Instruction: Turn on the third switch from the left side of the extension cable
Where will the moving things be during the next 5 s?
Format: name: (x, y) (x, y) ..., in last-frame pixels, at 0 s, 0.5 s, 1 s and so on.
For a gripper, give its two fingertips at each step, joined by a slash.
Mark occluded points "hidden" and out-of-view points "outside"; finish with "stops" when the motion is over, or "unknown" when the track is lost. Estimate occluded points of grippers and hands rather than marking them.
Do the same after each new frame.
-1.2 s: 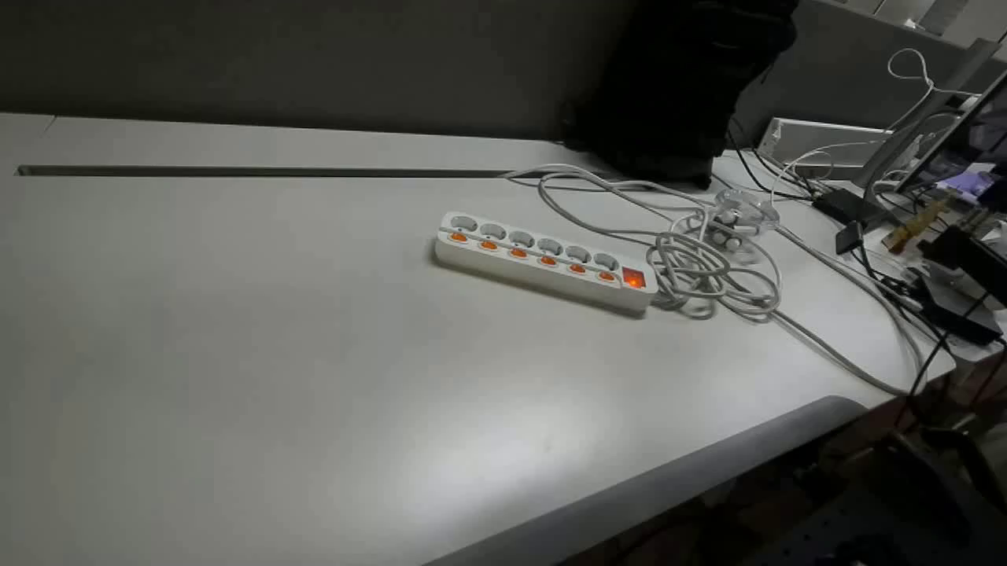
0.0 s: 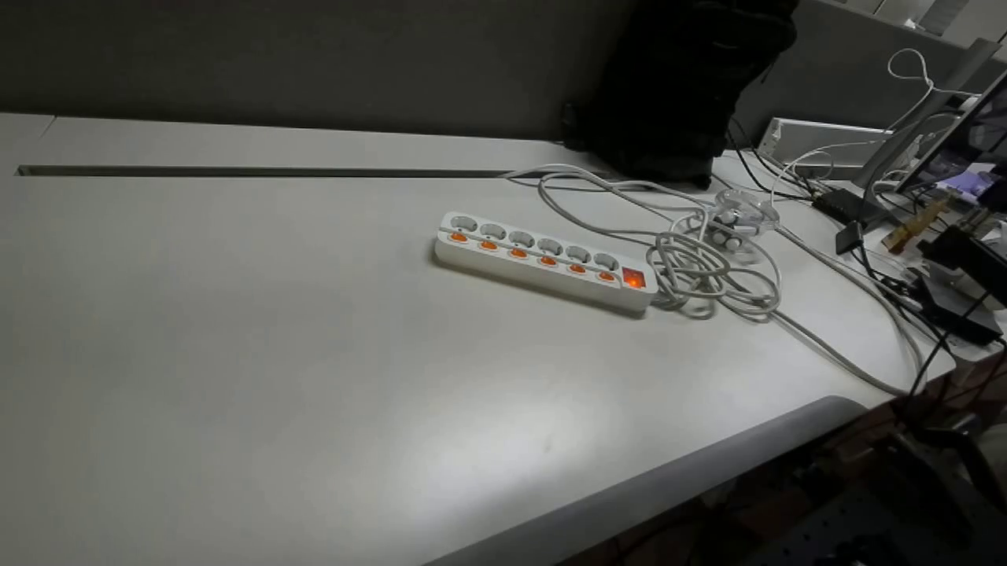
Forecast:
black robot gripper: outside outside outside outside outside (521, 63)/(596, 63) (512, 127)/(561, 127) (520, 174)/(537, 175) (527, 196)/(533, 197) (531, 218)/(537, 220) (527, 233)/(533, 235)

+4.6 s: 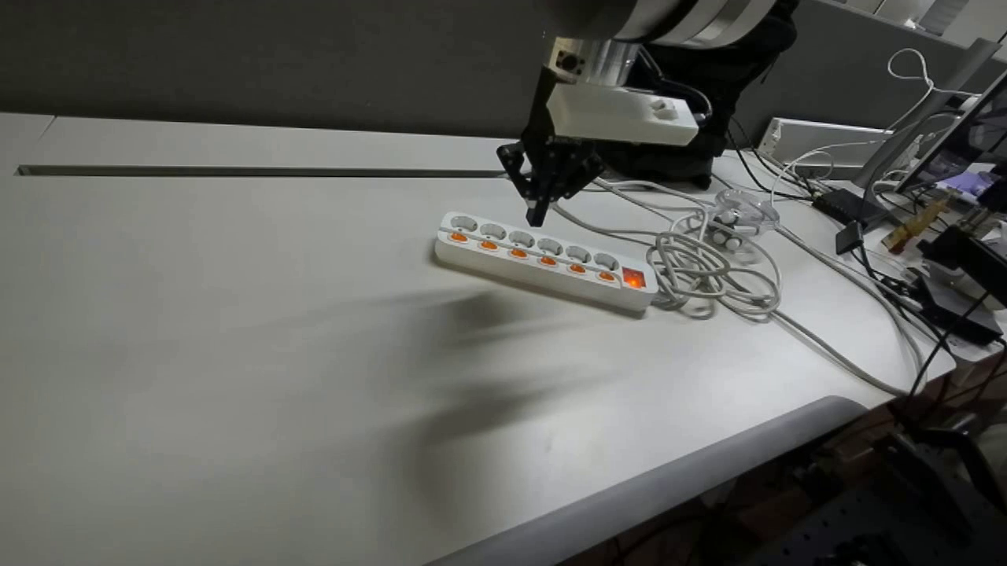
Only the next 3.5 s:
black robot gripper: (532, 225)/(538, 226) (526, 235)/(532, 237) (521, 242)/(528, 243) (517, 248)/(523, 249) (514, 253)/(520, 255) (520, 256)/(526, 257) (526, 259)/(532, 259) (530, 261)/(537, 261)

